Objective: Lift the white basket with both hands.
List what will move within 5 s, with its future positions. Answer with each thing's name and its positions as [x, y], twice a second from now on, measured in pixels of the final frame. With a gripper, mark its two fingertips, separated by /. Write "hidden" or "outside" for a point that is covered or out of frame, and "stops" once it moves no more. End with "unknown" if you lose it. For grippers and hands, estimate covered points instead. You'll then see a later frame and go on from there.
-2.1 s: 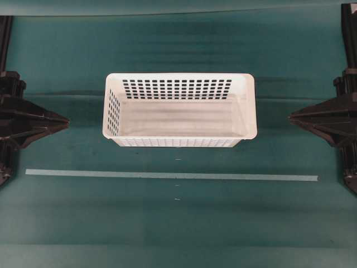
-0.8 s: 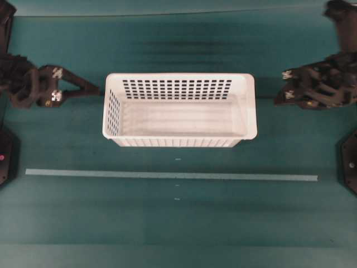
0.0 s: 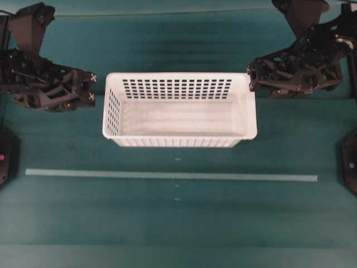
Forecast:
white perforated plastic basket: [180, 109] [180, 109] [180, 109] [180, 109] [180, 109] [180, 109] [181, 109] [182, 109] [181, 113] [180, 127] [179, 144]
robot's left gripper: [99, 99]/[100, 99] [88, 101]/[120, 98] [96, 105]/[129, 103] [107, 112]/[139, 110] [108, 113]/[140, 112] [108, 114]/[139, 113] [126, 112]/[129, 112] [126, 112]/[129, 112] [122, 114]/[125, 114] [118, 133]/[121, 133] [117, 150]/[120, 150]
robot's right gripper: [267, 94]/[270, 94] [244, 90]/[276, 90] [230, 100]/[264, 99] [226, 106]/[259, 106] [224, 108]/[256, 109] [223, 109]/[255, 109] [236, 111]/[242, 111] [237, 111]/[243, 112] [238, 111]/[244, 112] [236, 128]/[242, 128] [236, 147]/[242, 147]

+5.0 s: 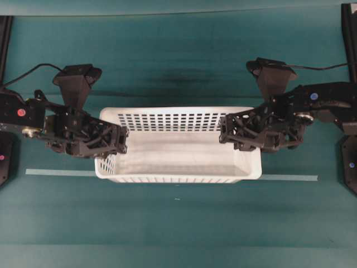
white perforated plastic basket: [178, 145] [178, 152] [178, 158] [178, 165] stops
robot's left gripper: [117, 150]/[120, 151] [119, 164]/[122, 164] [119, 169]/[122, 169] [119, 169]/[121, 170] [118, 168]/[126, 169] [108, 163]/[137, 169] [103, 158]/[132, 163] [83, 138]/[98, 151] [61, 116]/[56, 147] [35, 98]/[20, 142] [35, 99]/[20, 143]
robot's right gripper: [236, 147]/[242, 147] [236, 161]/[243, 161] [235, 166]/[241, 166] [235, 168]/[241, 167] [226, 171]/[247, 170] [220, 164]/[253, 163] [228, 157]/[261, 156] [240, 131]/[261, 119] [271, 129]/[275, 95] [307, 126]/[305, 80] [308, 127]/[305, 82]

